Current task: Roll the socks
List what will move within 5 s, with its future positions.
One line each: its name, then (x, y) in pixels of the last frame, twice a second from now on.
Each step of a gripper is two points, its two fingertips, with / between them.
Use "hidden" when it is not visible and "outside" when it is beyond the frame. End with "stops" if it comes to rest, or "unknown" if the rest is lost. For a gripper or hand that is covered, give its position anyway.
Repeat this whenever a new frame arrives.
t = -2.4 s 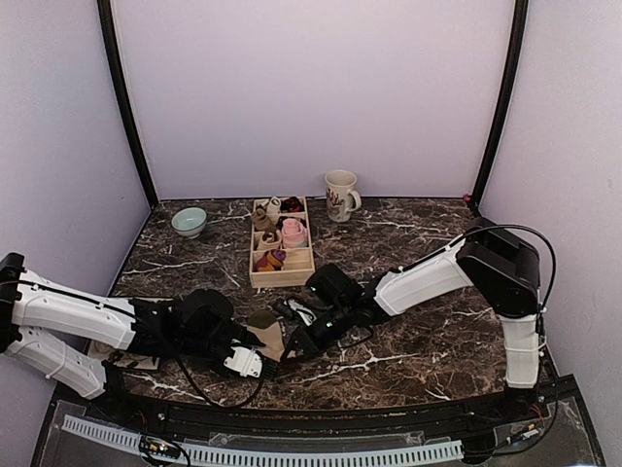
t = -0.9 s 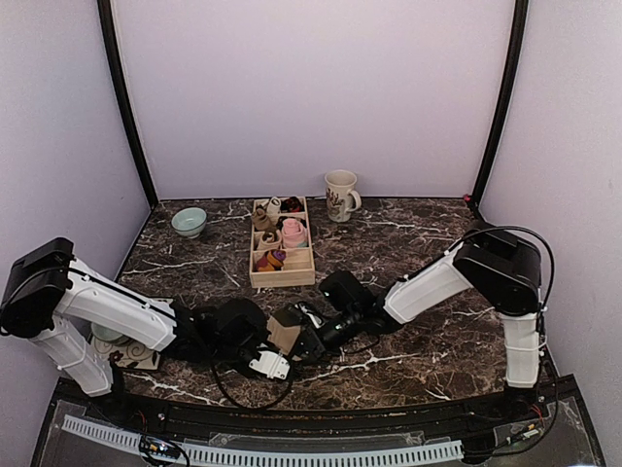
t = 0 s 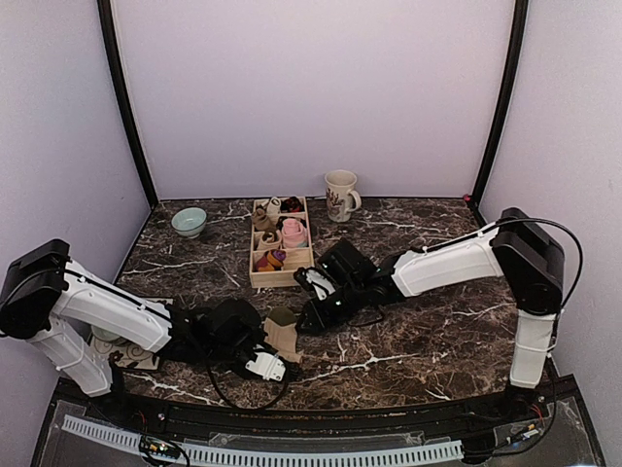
beige, olive and red sock: (283, 335) (282, 336) (288, 337) (297, 335) (298, 336) (299, 341) (299, 341) (299, 342) (297, 342) (293, 342) (287, 343)
robot's right gripper: (298, 329)/(306, 326) (272, 321)/(276, 321) (295, 320)/(297, 319) (301, 310)/(308, 308) (334, 310)/(362, 293) (363, 309)/(395, 293) (339, 349)/(355, 318) (299, 366)/(305, 338) (294, 368)/(298, 347) (293, 361)/(294, 353) (290, 364)/(291, 358)

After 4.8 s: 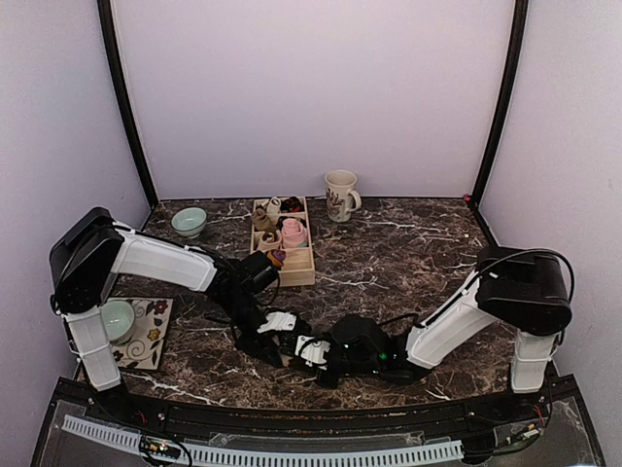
beige, olive and red sock: (291, 342) (283, 342) (276, 341) (275, 338) (276, 337) (276, 336) (276, 334) (271, 336) (272, 349) (281, 351) (276, 353)
robot's left gripper: (283, 357)/(277, 368) (249, 341)/(244, 359) (242, 340)/(236, 359) (258, 343)/(250, 362) (270, 342)/(262, 360) (271, 346)/(269, 351) (272, 346)/(271, 349) (267, 345)/(266, 348) (264, 357)/(263, 360) (270, 363)/(269, 366) (270, 366)/(269, 368)
robot's right gripper: (291, 364)/(293, 357) (290, 362)/(292, 357) (282, 362)/(284, 357) (281, 358)/(283, 356) (281, 358)/(283, 357) (280, 358)/(283, 358) (293, 346)/(316, 334) (355, 318)/(388, 309) (367, 309)/(395, 307) (321, 358)/(339, 331) (285, 387)/(293, 352)

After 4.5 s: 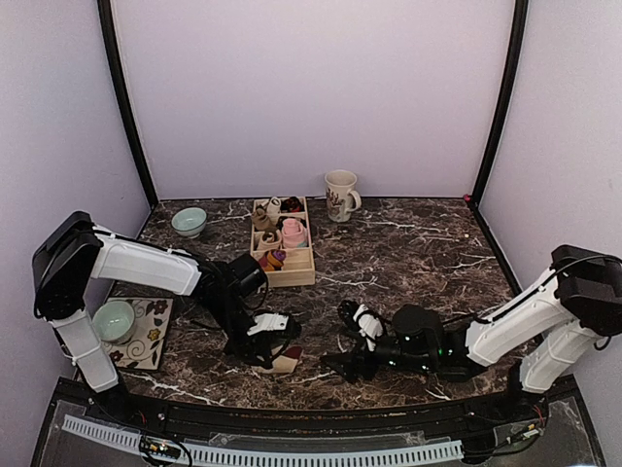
beige, olive and red sock: (282, 351) (276, 353) (270, 355) (263, 357) (259, 359) (257, 359) (260, 358) (264, 354) (268, 337) (270, 314) (269, 291)
robot's left gripper: (270, 363)/(269, 366) (270, 366)/(269, 368) (268, 366)/(267, 369) (256, 346)/(253, 363) (234, 307)/(231, 339) (243, 345)/(235, 373) (253, 345)/(246, 369) (258, 337)/(252, 359) (266, 321)/(258, 341) (272, 287)/(266, 303) (269, 276)/(268, 279)
robot's right gripper: (321, 358)/(339, 331) (285, 387)/(293, 352) (276, 378)/(280, 355) (276, 367)/(277, 364) (275, 371)/(276, 368) (268, 365)/(269, 363) (266, 361)/(267, 360) (271, 358)/(272, 357) (272, 346)/(272, 346) (267, 311)/(268, 312) (265, 292)/(266, 294)

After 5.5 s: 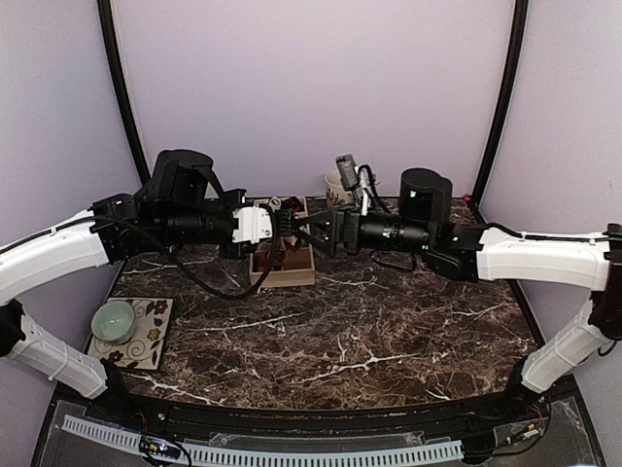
beige, olive and red sock: (289, 239) (299, 223) (300, 232) (295, 242) (291, 240) (293, 234) (285, 226) (272, 213) (269, 201) stops
robot's left gripper: (282, 222)/(282, 229) (304, 232)/(303, 236) (310, 247)/(310, 250) (304, 255)/(302, 257) (292, 254)/(288, 257) (293, 243)/(282, 260) (251, 159)/(250, 203) (260, 189)/(262, 226) (262, 182)/(266, 209) (258, 185)/(259, 190) (264, 206)/(264, 212)
robot's right gripper: (292, 226)/(310, 219) (339, 220)/(360, 205) (299, 221)/(320, 193) (300, 234)/(319, 210) (286, 221)/(289, 216) (298, 225)/(300, 220) (286, 214)/(290, 212) (267, 200)/(271, 198) (266, 190)/(270, 191) (268, 183)/(272, 187) (291, 156)/(315, 162)

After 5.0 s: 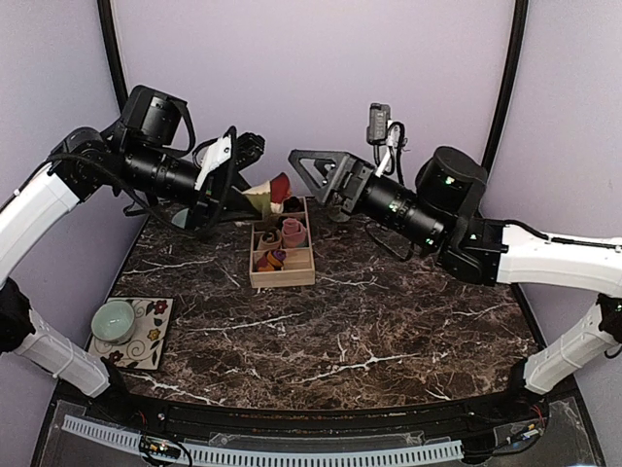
beige, olive and red sock: (266, 197) (263, 203) (262, 203) (287, 211) (302, 230) (300, 250) (298, 257) stops
robot's left gripper: (264, 206)/(264, 212) (276, 214)/(274, 218) (270, 215)/(267, 219) (248, 203)/(245, 225) (216, 232)/(228, 248) (212, 222)/(226, 238) (205, 218)/(221, 233) (194, 210)/(212, 226) (163, 208)/(189, 218) (164, 250)/(192, 260) (148, 249)/(180, 255)
robot's right gripper: (291, 156)/(315, 162) (257, 200)/(285, 180) (258, 188)/(263, 184) (304, 185)/(307, 183) (301, 218)/(303, 216) (294, 234)/(297, 233) (294, 252)/(296, 250) (280, 255)/(308, 237) (349, 205)/(388, 192) (486, 249)/(524, 254) (475, 251)/(509, 256)

